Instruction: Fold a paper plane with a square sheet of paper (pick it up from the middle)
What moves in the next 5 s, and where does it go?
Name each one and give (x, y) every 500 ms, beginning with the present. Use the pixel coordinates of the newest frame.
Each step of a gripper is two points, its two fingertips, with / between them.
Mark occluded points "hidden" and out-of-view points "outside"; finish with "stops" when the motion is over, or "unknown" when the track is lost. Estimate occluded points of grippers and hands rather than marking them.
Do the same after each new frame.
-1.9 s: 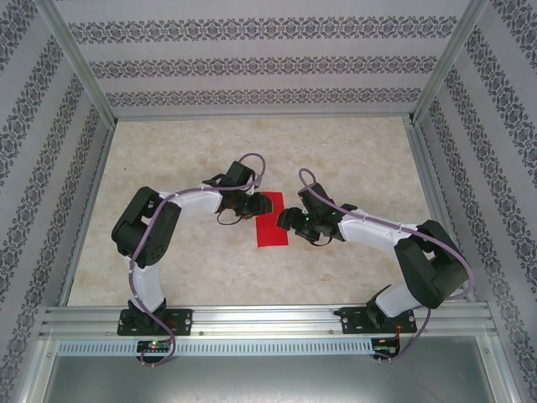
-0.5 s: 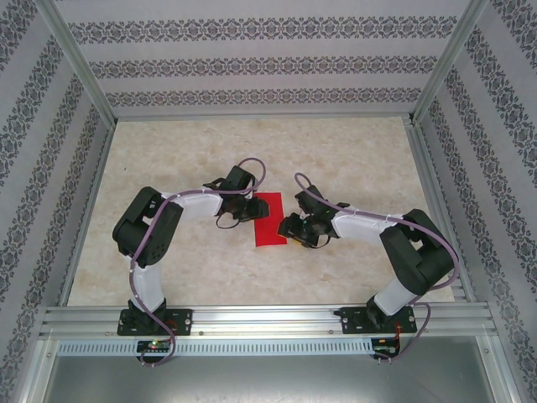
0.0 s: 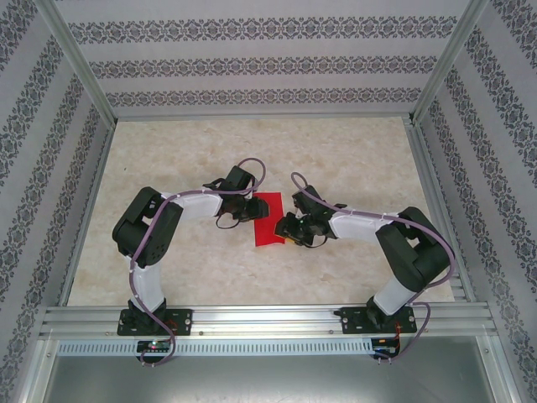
robot's left gripper: (258, 217)/(266, 215) (258, 217)/(265, 215) (258, 217)/(265, 215) (258, 217)/(265, 215) (257, 216)/(265, 214) (259, 211)/(267, 209) (259, 213)/(264, 212) (259, 213)/(263, 212) (257, 206)/(260, 205) stops
robot's right gripper: (277, 234)/(284, 238) (274, 236)/(283, 240) (273, 231)/(282, 237) (274, 229)/(281, 235) (281, 234)/(282, 235) (282, 233)/(282, 233) (279, 230)/(279, 230) (269, 221)/(269, 221) (269, 222)/(269, 222) (267, 221)/(267, 221) (265, 219)/(265, 219)

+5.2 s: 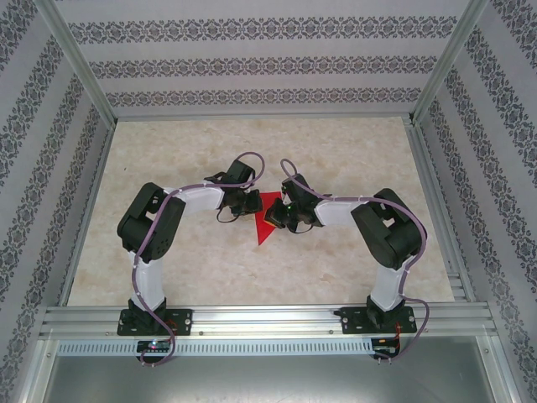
robot's left gripper: (257, 210)/(259, 209) (258, 210)/(260, 209) (258, 210)/(260, 209) (257, 210)/(260, 209) (240, 197)/(245, 195) (242, 206)/(246, 204) (258, 217)/(258, 217) (259, 221)/(259, 221) stops
robot's right gripper: (265, 221)/(265, 221) (262, 220)/(262, 220) (263, 222)/(263, 222) (263, 222)/(263, 222) (258, 218)/(264, 222) (260, 220)/(263, 222) (263, 222)/(263, 222) (263, 222)/(263, 222) (264, 221)/(264, 221) (267, 226)/(267, 226) (264, 232)/(264, 232)

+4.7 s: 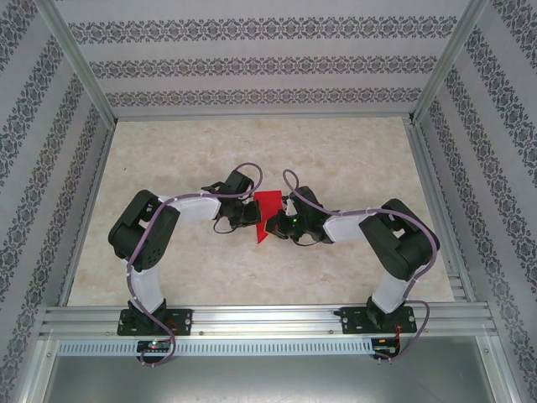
robot's right gripper: (264, 230)/(264, 230) (264, 232)/(264, 232) (263, 232)/(263, 232) (263, 231)/(263, 231) (269, 219)/(269, 219) (272, 221)/(272, 221) (284, 211)/(284, 211) (270, 211)/(270, 211) (282, 211)/(282, 211) (270, 211)/(270, 211) (270, 217)/(270, 217)

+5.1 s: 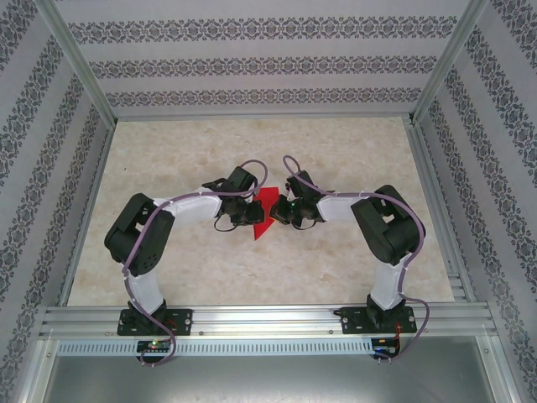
robot's left gripper: (259, 221)/(261, 221) (265, 226)/(269, 225) (259, 232)/(263, 232) (257, 232)/(262, 232) (258, 235)/(259, 235) (255, 238)/(255, 238) (254, 238)/(254, 238) (260, 230)/(260, 230) (256, 232)/(256, 232) stops
robot's right gripper: (270, 217)/(270, 217) (269, 217)/(269, 217) (269, 216)/(269, 216) (268, 216)/(268, 216) (268, 216)/(268, 216) (268, 216)/(268, 216) (268, 216)/(268, 216) (267, 216)/(267, 216) (267, 216)/(267, 216) (263, 216)/(263, 216) (260, 224)/(260, 224)

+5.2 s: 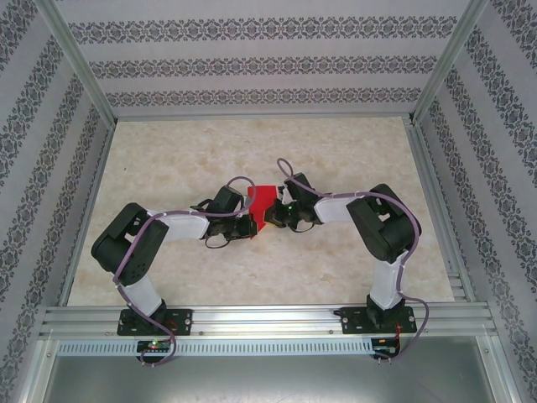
robot's left gripper: (255, 233)/(255, 233) (254, 233)/(254, 233) (254, 234)/(254, 234) (261, 226)/(261, 226) (260, 229)/(260, 229) (253, 239)/(253, 239) (254, 224)/(254, 224) (257, 219)/(257, 219) (252, 219)/(252, 219) stops
robot's right gripper: (265, 221)/(265, 221) (284, 203)/(284, 203) (265, 217)/(265, 217) (265, 217)/(265, 217) (266, 216)/(266, 216) (266, 217)/(266, 217) (268, 219)/(269, 220) (277, 208)/(286, 214) (274, 212)/(282, 217) (269, 212)/(275, 216) (269, 213)/(269, 213)

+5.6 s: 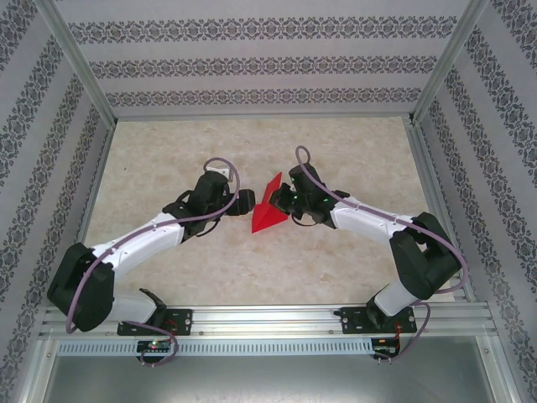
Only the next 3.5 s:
red folded paper: (270, 207) (270, 209) (275, 211) (278, 210) (281, 208) (284, 210) (286, 213) (287, 213)
robot's left gripper: (228, 198)/(250, 197) (227, 205)/(251, 210) (248, 212)/(263, 222) (260, 215)/(269, 226) (265, 218)/(270, 225) (268, 217)/(270, 221) (271, 222)/(273, 224) (274, 223)/(276, 224)
robot's right gripper: (270, 202)/(270, 202) (272, 204)/(272, 204) (280, 213)/(280, 213) (283, 210)/(283, 210) (278, 208)/(278, 208) (275, 195)/(285, 207) (280, 206)/(289, 213) (280, 213)/(288, 218)

